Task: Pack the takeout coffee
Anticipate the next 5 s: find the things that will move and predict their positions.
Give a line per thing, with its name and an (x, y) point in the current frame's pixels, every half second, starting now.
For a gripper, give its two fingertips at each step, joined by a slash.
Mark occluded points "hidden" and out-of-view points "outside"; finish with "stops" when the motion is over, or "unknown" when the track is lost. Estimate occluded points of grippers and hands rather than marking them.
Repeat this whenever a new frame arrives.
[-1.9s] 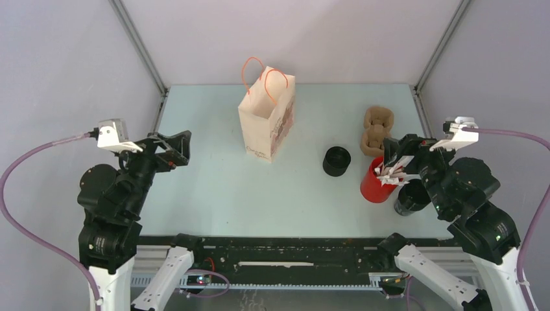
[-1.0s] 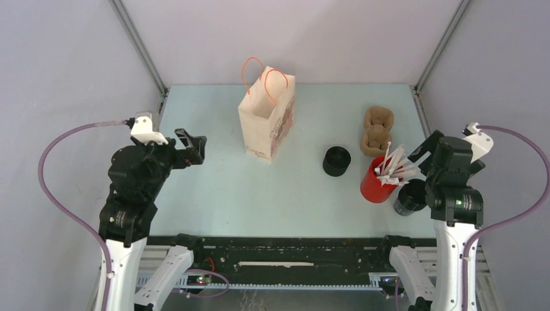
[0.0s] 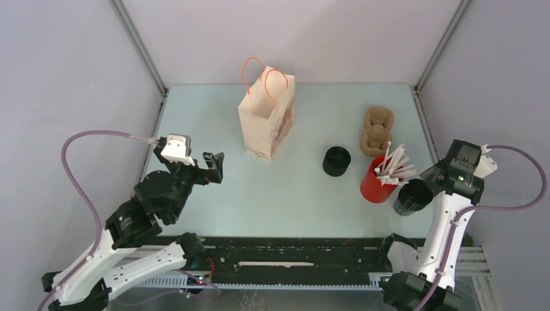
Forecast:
robot's left gripper: (192, 148)/(223, 152) (207, 143)/(237, 149) (210, 142)/(239, 146) (208, 143)/(236, 146) stops
robot's right gripper: (430, 182)/(443, 198) (435, 180)/(448, 194) (429, 185)/(439, 200) (429, 190)/(438, 202) (429, 192)/(436, 201) (429, 197)/(435, 206) (432, 201)/(434, 204) (432, 201)/(433, 203) stops

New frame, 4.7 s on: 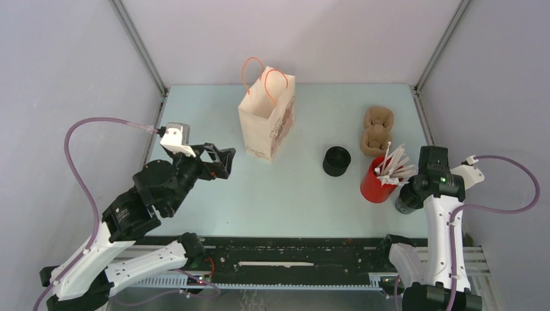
dark translucent cup: (415, 193) (420, 188) (432, 175) (431, 145) (321, 140) (284, 202) stops
robot's left gripper: (206, 145)/(234, 148) (206, 145)/(234, 148) (205, 145)/(233, 148) (204, 143)/(232, 147) (191, 136)/(221, 139) (182, 137)/(214, 138) (185, 139)/(217, 140) (183, 139)/(214, 141) (182, 139)/(213, 140) (185, 138)/(216, 140) (187, 138)/(219, 140)
robot's right gripper: (432, 200)/(432, 200) (436, 198)/(436, 198) (449, 188)/(449, 188) (471, 149)/(471, 149) (322, 133)/(322, 133) (295, 192)/(295, 192) (293, 187)/(293, 187) (290, 188)/(301, 183) (322, 159)/(339, 156) (325, 159)/(335, 157) (327, 159)/(330, 158)

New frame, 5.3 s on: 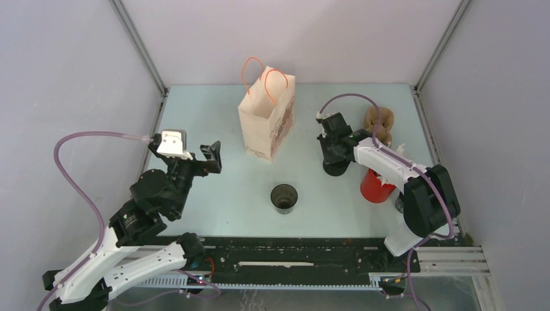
black cup lid: (337, 158) (324, 152) (311, 146) (291, 147) (280, 152) (278, 153) (277, 153) (276, 153) (274, 160) (282, 186) (283, 193)
robot's left gripper: (187, 138)/(219, 140) (191, 138)/(223, 142) (205, 140)/(234, 144) (252, 146)/(266, 146) (275, 149)/(277, 145) (276, 154)/(276, 151) (277, 155)/(276, 151) (275, 154)/(275, 152) (271, 159)/(276, 157) (269, 179)/(287, 185) (272, 185)/(290, 194)
robot's right gripper: (327, 160)/(328, 159) (328, 159)/(329, 159) (310, 150)/(311, 150) (290, 150)/(290, 149) (282, 154)/(282, 154) (279, 154)/(279, 154) (279, 154)/(279, 154) (278, 156)/(278, 156) (282, 158)/(281, 152) (323, 163)/(334, 156) (335, 173)/(348, 166)

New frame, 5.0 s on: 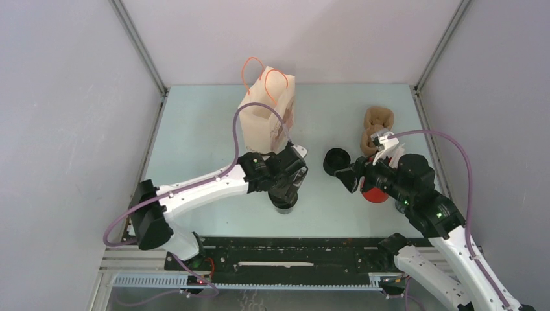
robot's left gripper: (273, 185)/(290, 195) (278, 190)/(294, 201) (277, 188)/(293, 200) (277, 189)/(293, 201) (273, 186)/(294, 202) (249, 182)/(270, 186) (264, 198)/(274, 195) (266, 194)/(272, 192) (266, 197)/(272, 195) stops
robot's right gripper: (335, 172)/(348, 165) (336, 173)/(350, 166) (336, 174)/(348, 168) (336, 173)/(348, 166) (335, 173)/(348, 167) (320, 179)/(331, 174) (298, 193)/(302, 194) (296, 190)/(298, 191) stops

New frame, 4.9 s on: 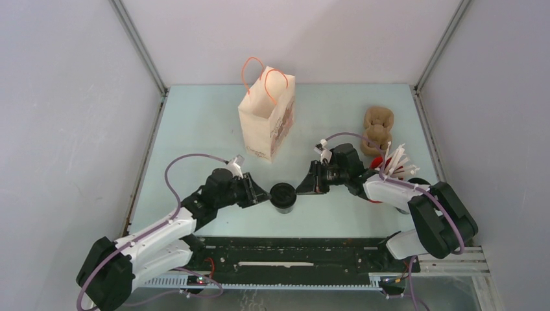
robot's left gripper: (267, 197)/(271, 196) (271, 199)/(274, 199) (270, 198)/(275, 196) (262, 199)/(273, 196) (258, 193)/(274, 189) (263, 190)/(277, 187) (268, 187)/(275, 185) (270, 188)/(274, 186) (273, 184)/(278, 182) (269, 190)/(273, 188) (268, 191)/(274, 189)

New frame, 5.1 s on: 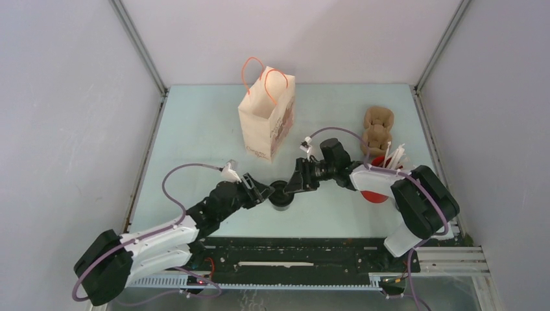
robot's left gripper: (264, 194)/(273, 190) (262, 204)/(278, 200) (257, 201)/(272, 197) (256, 201)/(267, 197) (257, 203)/(268, 199) (258, 202)/(269, 198) (264, 201)/(270, 198) (261, 201)/(268, 198) (255, 199)/(270, 194) (258, 196)/(273, 193) (262, 193)/(271, 190)

